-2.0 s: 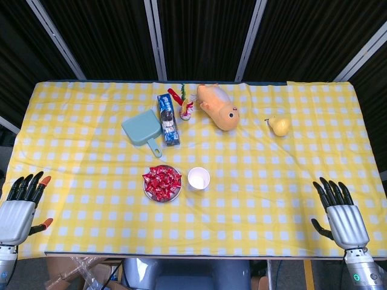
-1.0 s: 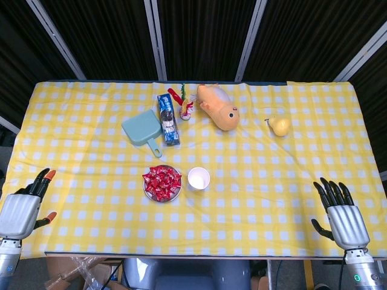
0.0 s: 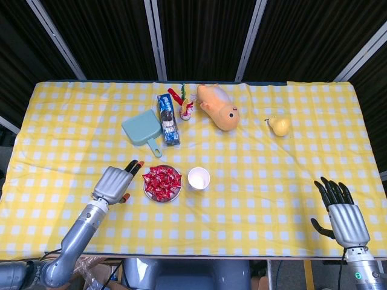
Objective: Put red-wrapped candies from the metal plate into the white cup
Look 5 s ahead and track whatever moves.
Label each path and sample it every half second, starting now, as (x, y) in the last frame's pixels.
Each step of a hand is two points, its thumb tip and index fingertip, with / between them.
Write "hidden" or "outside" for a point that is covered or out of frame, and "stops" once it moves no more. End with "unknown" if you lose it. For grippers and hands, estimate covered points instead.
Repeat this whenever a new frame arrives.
red-wrapped candy: (169, 173) (170, 174) (172, 177) (167, 181) (161, 178) (178, 169) (205, 176) (215, 189) stops
red-wrapped candy: (155, 172) hidden hidden hidden hidden hidden hidden hidden hidden hidden (185, 185)
red-wrapped candy: (161, 177) (161, 177) hidden hidden hidden hidden hidden hidden hidden (201, 181) (201, 181)
left robot hand: (129, 195)/(143, 163) (148, 198)/(163, 167) (154, 195)/(169, 172) (157, 189)/(164, 178) (156, 182)/(163, 170) (174, 176)/(182, 163) (200, 181)/(207, 168) (203, 182)/(210, 170) (201, 184)/(212, 166) (197, 185)/(210, 162) (166, 185)/(186, 153)

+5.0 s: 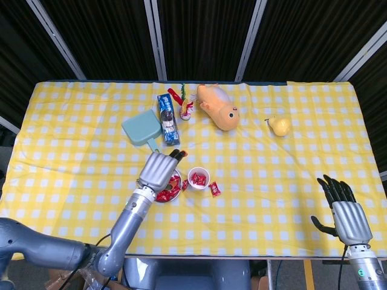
left robot hand: (166, 185)/(186, 153) (145, 199)/(159, 167) (154, 199)/(167, 173) (159, 192)/(168, 178) (154, 185)/(162, 171) (163, 180)/(172, 166) (183, 180)/(191, 168) (197, 184)/(205, 170) (196, 186)/(208, 165) (185, 190)/(200, 164) (160, 194)/(175, 168)

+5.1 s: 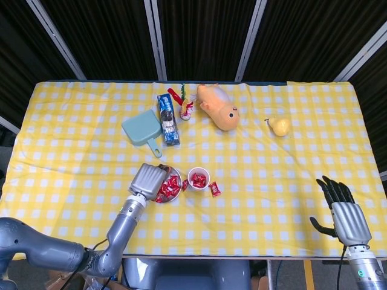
red-wrapped candy: (158, 198) (158, 198) hidden (147, 204) stops
left robot hand: (155, 195)/(170, 169) (161, 197)/(172, 175) (161, 190)/(169, 178) (161, 186)/(169, 172) (171, 179)/(179, 162) (194, 182)/(202, 164) (201, 185)/(212, 164) (190, 185)/(201, 162) (167, 183)/(178, 159) (170, 191)/(177, 166) (180, 193)/(186, 170)

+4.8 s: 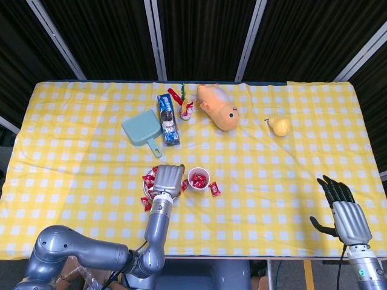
red-wrapped candy: (185, 185) hidden (185, 185) hidden hidden hidden (186, 173) (195, 168) (199, 175) (200, 178) (200, 179)
left robot hand: (178, 193)/(184, 169) (184, 193)/(189, 172) (183, 194)/(188, 173) (184, 193)/(188, 175) (186, 192)/(190, 175) (185, 190)/(189, 176) (185, 180)/(188, 166) (191, 179)/(197, 161) (195, 184)/(202, 164) (192, 188)/(201, 164) (171, 193)/(183, 166)

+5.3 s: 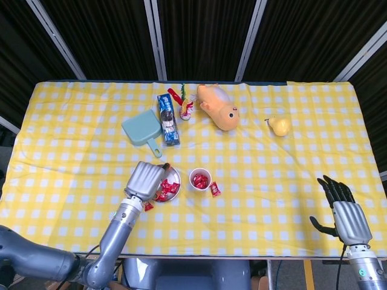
red-wrapped candy: (147, 204) (147, 204) hidden hidden hidden (139, 206) (144, 200) (168, 185) (197, 182) (202, 181) (201, 181)
left robot hand: (155, 197)/(169, 167) (142, 211)/(155, 191) (144, 214)/(154, 202) (142, 212)/(151, 201) (138, 210)/(147, 198) (137, 209)/(145, 196) (142, 203)/(150, 189) (164, 187)/(174, 173) (194, 184)/(203, 170) (198, 187)/(209, 166) (190, 187)/(204, 163)

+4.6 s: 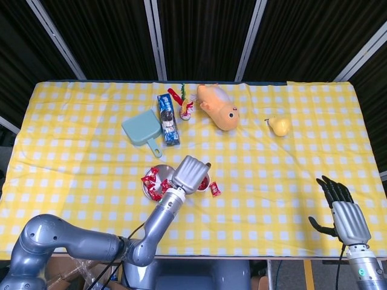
white paper cup: (199, 180) (200, 179) (200, 179) (200, 180) (200, 181) (201, 196) (194, 201) (191, 202) stops
red-wrapped candy: (200, 179) (200, 179) (200, 179) (200, 180) (200, 181) (201, 196) (195, 202) (192, 203) stops
red-wrapped candy: (202, 181) (201, 181) (201, 181) (202, 181) (202, 183) (202, 198) (196, 203) (193, 204) stops
red-wrapped candy: (203, 182) (203, 181) (203, 181) (203, 182) (203, 184) (204, 199) (198, 204) (195, 205) stops
left robot hand: (198, 187)/(209, 166) (188, 187)/(203, 163) (188, 190)/(206, 163) (190, 192)/(208, 165) (192, 194)/(209, 169) (191, 207)/(210, 183) (183, 213)/(205, 189) (179, 217)/(204, 189) (186, 208)/(213, 177) (193, 193)/(216, 166) (203, 184)/(219, 163)

